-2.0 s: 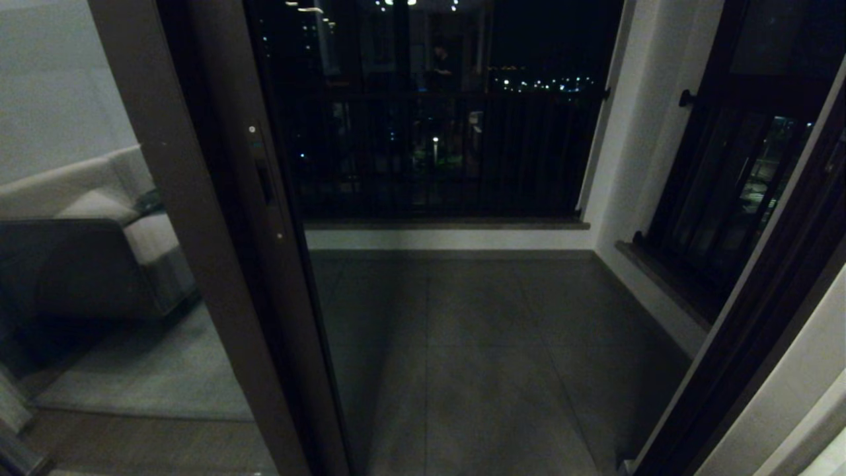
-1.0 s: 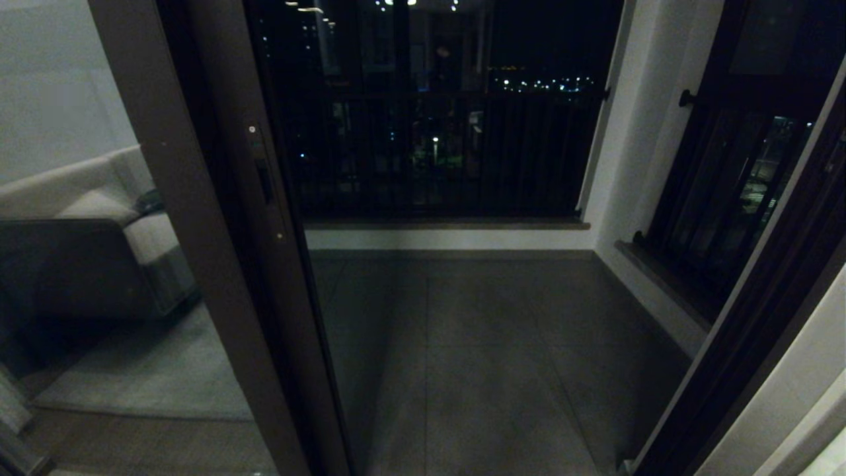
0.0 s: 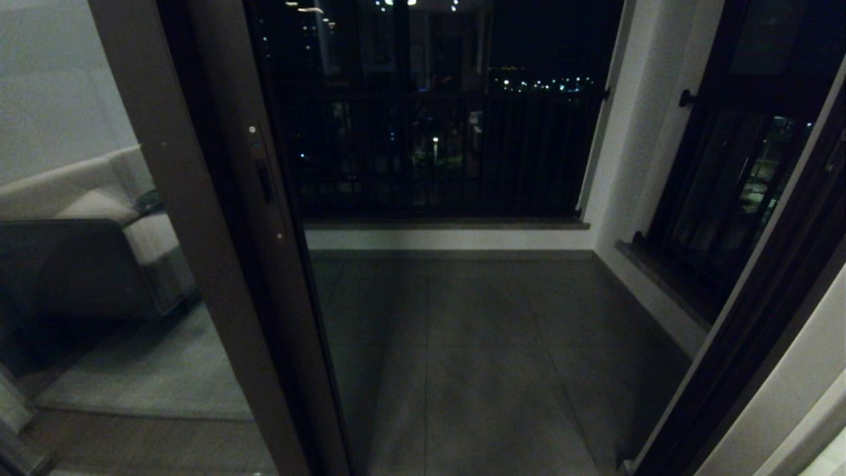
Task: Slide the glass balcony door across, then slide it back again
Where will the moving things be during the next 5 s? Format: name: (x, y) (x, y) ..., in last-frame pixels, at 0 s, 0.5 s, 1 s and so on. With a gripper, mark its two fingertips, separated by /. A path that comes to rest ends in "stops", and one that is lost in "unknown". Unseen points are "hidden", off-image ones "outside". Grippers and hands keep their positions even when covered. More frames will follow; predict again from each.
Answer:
robot's left gripper: outside outside outside (93, 192)/(95, 192) (226, 135)/(228, 135) (279, 150)/(316, 150) (263, 159)/(314, 163) (259, 165)/(316, 169) (264, 167)/(322, 172) (268, 169)/(327, 174) (275, 168)/(332, 173)

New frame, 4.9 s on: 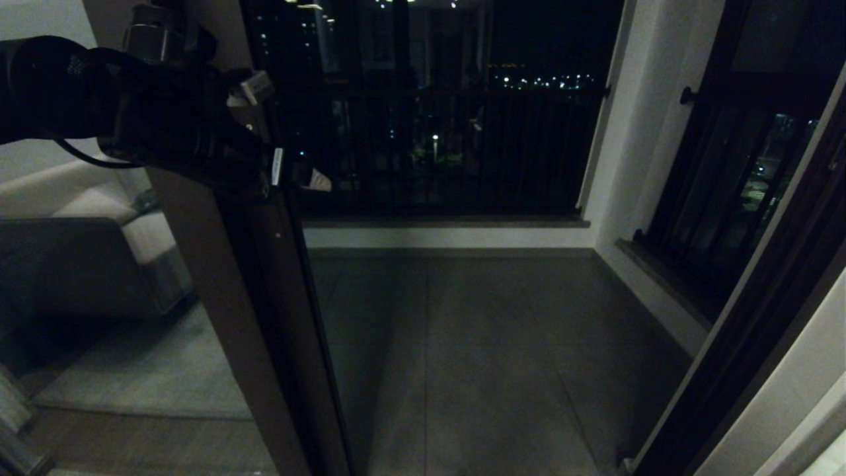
sliding glass door: (174, 235) (174, 235) (175, 235) (177, 235) (179, 235) (182, 235) (193, 235) (208, 235) (219, 235) (226, 235) (233, 235)
robot's left gripper: (276, 169)/(332, 173) (267, 169)/(323, 175) (271, 167)/(326, 174) (281, 162)/(335, 169) (294, 163)/(348, 170) (303, 163)/(357, 171) (311, 163)/(365, 171) (326, 164)/(379, 173) (345, 169)/(399, 180) (353, 169)/(408, 181) (360, 170)/(416, 183)

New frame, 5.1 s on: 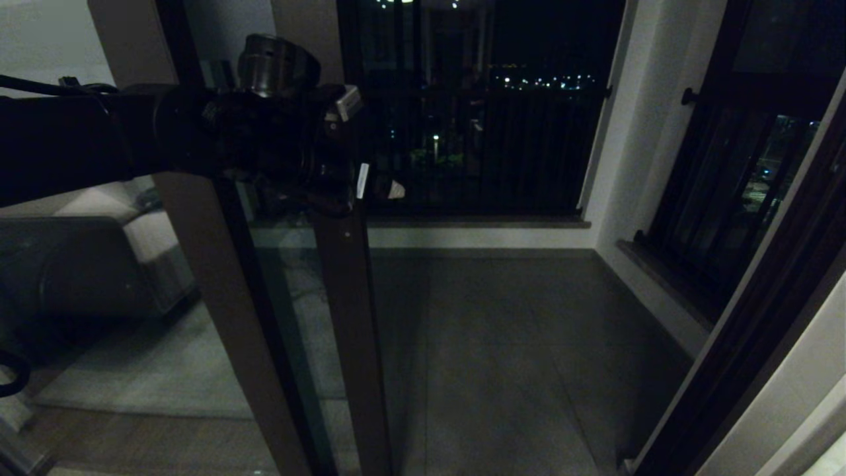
sliding glass door: (235, 235) (245, 235) (261, 235) (267, 235) (268, 235) (268, 235) (269, 235) (272, 235) (281, 235) (294, 235) (303, 235)
robot's left gripper: (365, 171)/(421, 184) (379, 172)/(437, 188) (395, 176)/(455, 194) (403, 175)/(463, 194) (389, 171)/(449, 189) (391, 169)/(449, 187) (397, 173)/(454, 191) (407, 176)/(465, 195) (421, 179)/(478, 199) (431, 179)/(489, 200) (439, 186)/(497, 207)

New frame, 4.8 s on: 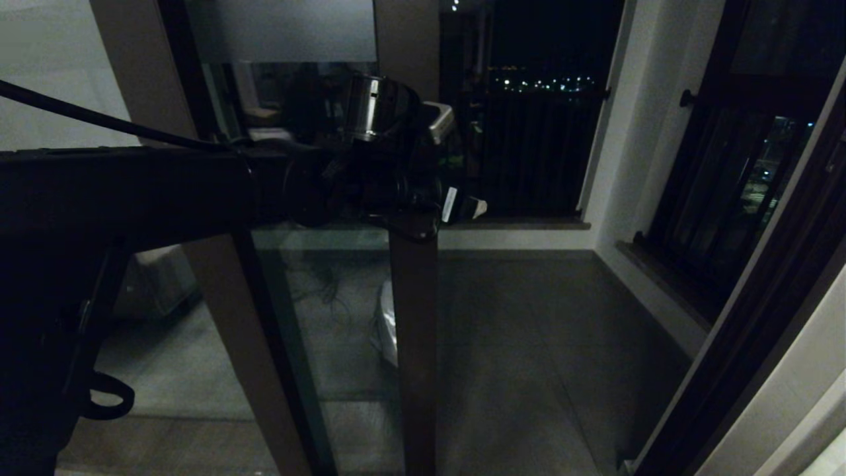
sliding glass door: (300, 235) (308, 235) (318, 235) (328, 235) (332, 235) (333, 235) (336, 235) (351, 235) (364, 235) stops
robot's left gripper: (436, 183)/(494, 204) (446, 184)/(505, 206) (455, 184)/(514, 206) (463, 186)/(523, 209) (469, 190)/(529, 214) (477, 195)/(538, 220) (485, 199)/(545, 224) (496, 204)/(559, 232) (499, 202)/(563, 230) (472, 149)/(548, 169) (356, 112)/(445, 132)

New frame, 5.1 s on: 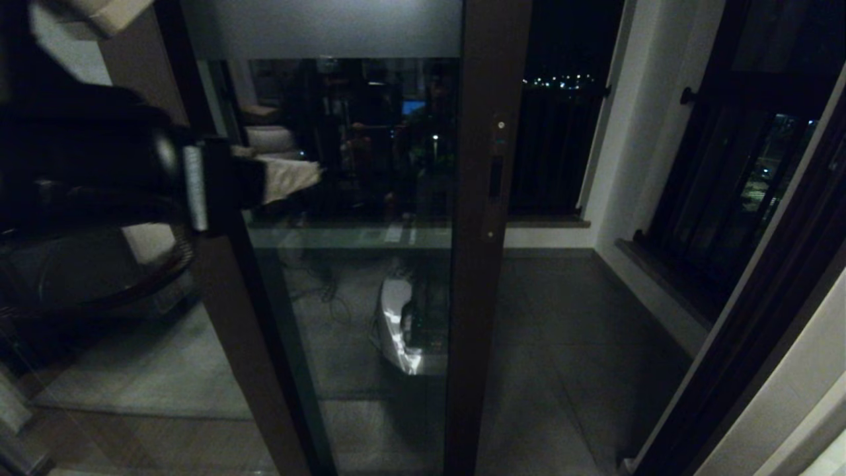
robot's left gripper: (285, 126)/(354, 142) outside outside outside outside outside outside outside stops

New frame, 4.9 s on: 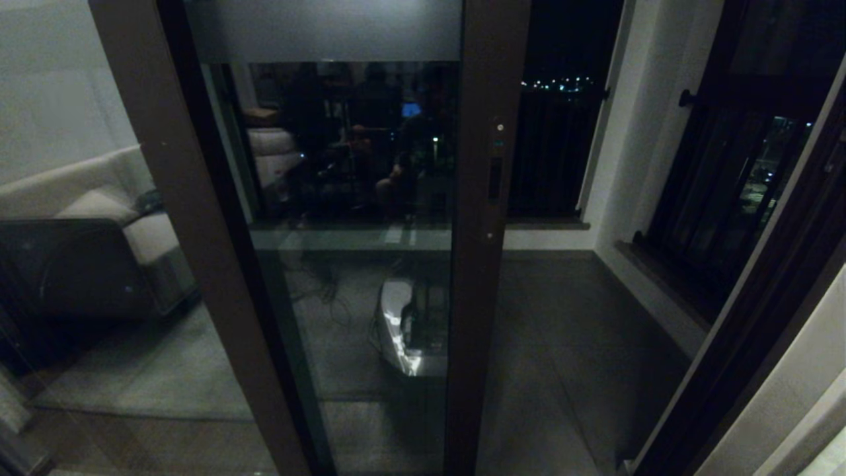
robot's right gripper: outside outside (639, 189)/(641, 189) (557, 190)/(560, 190) (510, 185)/(512, 184) (510, 175)/(512, 174) (509, 163)/(511, 163) (513, 159)/(515, 159) (510, 163)/(512, 163) (525, 164)/(527, 164) (536, 163)/(538, 163)

